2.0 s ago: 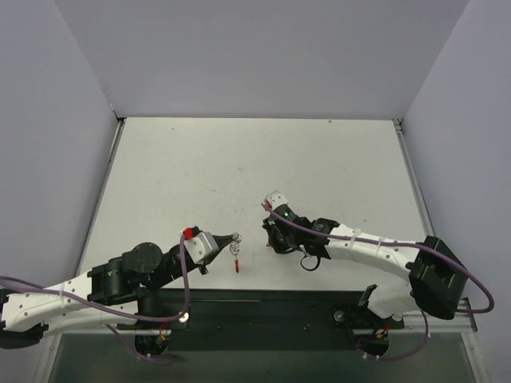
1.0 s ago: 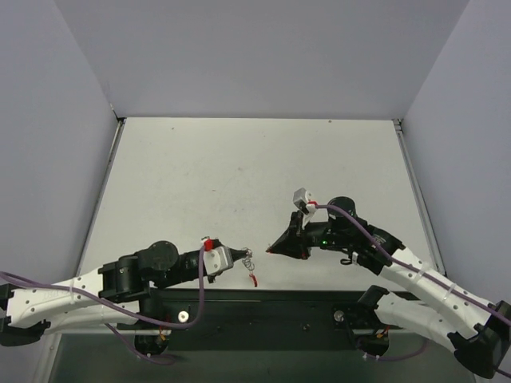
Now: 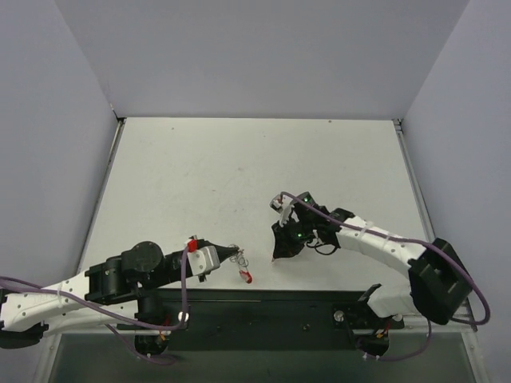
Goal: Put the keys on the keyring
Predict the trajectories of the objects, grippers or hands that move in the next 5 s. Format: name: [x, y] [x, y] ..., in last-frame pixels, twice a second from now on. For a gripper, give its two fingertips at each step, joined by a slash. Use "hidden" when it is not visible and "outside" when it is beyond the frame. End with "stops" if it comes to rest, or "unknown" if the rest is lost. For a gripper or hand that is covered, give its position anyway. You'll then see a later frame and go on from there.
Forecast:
key with red tag: [274, 259] hidden [271, 239] [275, 240] [273, 238] [272, 241] [270, 238] stops
robot's right gripper: [274, 255]/[274, 255] [265, 258]/[273, 251] [274, 243]/[287, 235] [278, 240]/[288, 235] [276, 232]/[276, 232] [271, 229]/[280, 224] [273, 241]/[282, 235] [275, 240]/[278, 238] stops

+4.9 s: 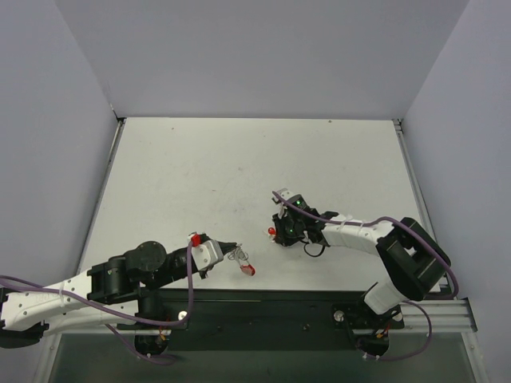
keyring holder with red grip: [242, 259] [243, 258] [249, 264] [256, 264] [256, 265] [257, 265] [258, 264] [255, 258] [257, 258] [259, 260] [258, 263]
key with red tag: [271, 234] [276, 239] [272, 255] [270, 256] [268, 253] [266, 254] [265, 255] [262, 253] stops
robot's left gripper: [237, 245]/[237, 245] [237, 245]/[237, 245] [245, 250]/[245, 250] [252, 249]/[252, 249] [256, 250]/[256, 250] [257, 248]/[257, 248] [256, 247]/[256, 247] [254, 244]/[254, 244] [254, 243]/[254, 243] [249, 245]/[249, 245] [253, 248]/[253, 248]
robot's right gripper: [278, 240]/[278, 240] [275, 234]/[275, 234] [270, 250]/[270, 250] [270, 251]/[270, 251] [267, 248]/[267, 248] [265, 248]/[265, 248] [262, 249]/[262, 249] stops

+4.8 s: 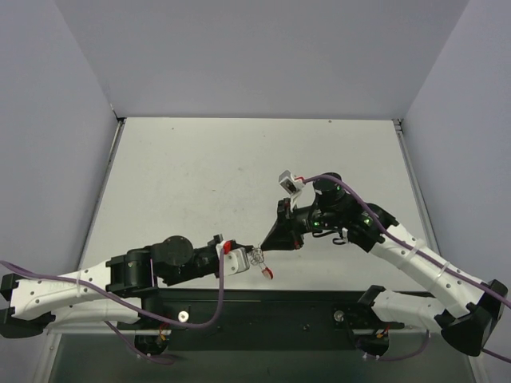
keyring holder with red grip: [260, 263] [256, 265] [254, 261] [253, 257] [253, 254] [257, 251] [250, 246] [251, 242] [254, 239] [253, 232] [253, 217]
key with red tag: [261, 253] [260, 255] [261, 253] [263, 250] [264, 247] [260, 243] [254, 239] [250, 236] [247, 235] [240, 227] [236, 214]
robot's left gripper: [253, 247]/[253, 247] [252, 247]/[252, 247] [251, 242]/[251, 242] [251, 239]/[251, 239] [253, 235]/[253, 235] [251, 233]/[251, 233] [249, 229]/[249, 229] [251, 224]/[251, 224] [250, 220]/[250, 220] [247, 211]/[247, 211] [243, 194]/[243, 194]
robot's right gripper: [261, 246]/[261, 246] [258, 247]/[258, 247] [257, 244]/[257, 244] [257, 242]/[257, 242] [257, 239]/[257, 239] [255, 236]/[255, 236] [250, 231]/[250, 231] [248, 228]/[248, 228] [247, 226]/[247, 226] [242, 218]/[242, 218] [235, 203]/[235, 203]

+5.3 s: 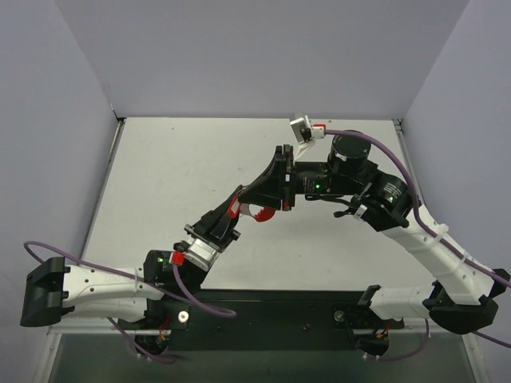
keyring holder with red grip: [252, 207] [251, 206] [251, 204] [251, 203] [251, 208] [251, 212] [244, 220] [244, 245] [250, 251] [248, 251] [246, 252]
key with red tag: [234, 206] [237, 205] [239, 205] [240, 206] [238, 205] [236, 205] [227, 208] [229, 231] [235, 236] stops
robot's left gripper: [244, 188]/[244, 188] [244, 187]/[244, 187] [245, 187]/[245, 187] [243, 189]/[243, 189] [243, 196]/[243, 196] [246, 199]/[246, 199] [230, 205]/[230, 205] [234, 227]/[234, 227] [241, 233]/[241, 233] stops
robot's right gripper: [236, 198]/[236, 198] [239, 204]/[240, 198] [241, 213]/[242, 199] [242, 219]/[242, 202] [242, 229]/[243, 212] [247, 242]/[245, 223] [275, 245]/[271, 224] [253, 225]/[252, 212] [249, 227]/[248, 220] [247, 235]/[246, 228] [246, 237]/[244, 229]

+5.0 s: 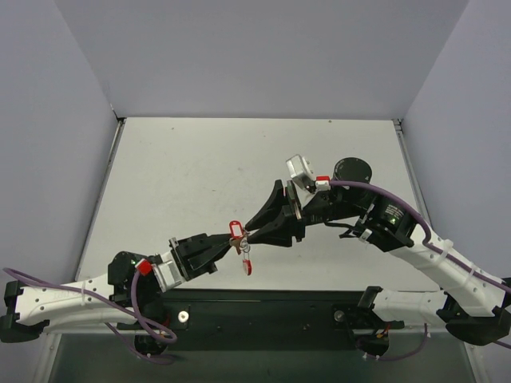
keyring holder with red grip: [246, 252] [246, 252] [252, 250] [258, 246] [251, 243] [248, 245] [243, 246] [242, 247] [245, 251] [250, 258] [248, 259]
robot's right gripper: [245, 237]/[244, 229] [243, 232]/[243, 230] [243, 229]/[243, 227] [246, 222]/[246, 221] [244, 220]/[244, 220] [244, 221]/[244, 221] [243, 222]/[243, 222] [245, 220]/[245, 220] [247, 233]/[247, 223] [246, 235]/[246, 225] [247, 240]/[246, 232]

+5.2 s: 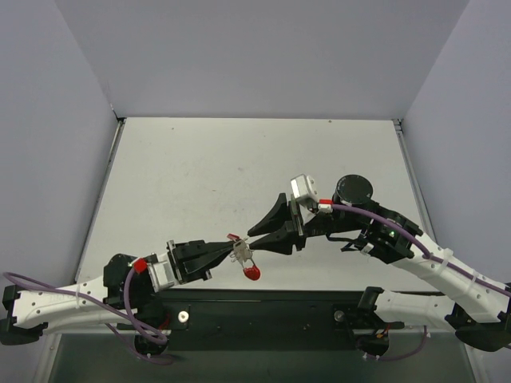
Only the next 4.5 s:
keyring holder with red grip: [247, 259] [251, 261] [253, 258] [253, 253] [252, 244] [253, 242] [255, 244] [256, 243] stops
key with red tag: [238, 243] [240, 244] [240, 245] [243, 242] [246, 238] [246, 236] [249, 236] [251, 236] stops
robot's left gripper: [241, 242]/[241, 242] [246, 244]/[246, 244] [247, 241]/[247, 242] [237, 229]/[243, 247] [232, 209]/[245, 240] [238, 190]/[256, 213] [235, 198]/[251, 212] [241, 209]/[254, 221] [250, 220]/[256, 227] [254, 223]/[254, 223]
robot's right gripper: [248, 242]/[247, 234] [248, 240]/[248, 240] [250, 237]/[250, 237] [251, 229]/[251, 229] [251, 227]/[251, 227] [253, 226]/[253, 226] [254, 226]/[254, 226] [258, 225]/[258, 225] stops

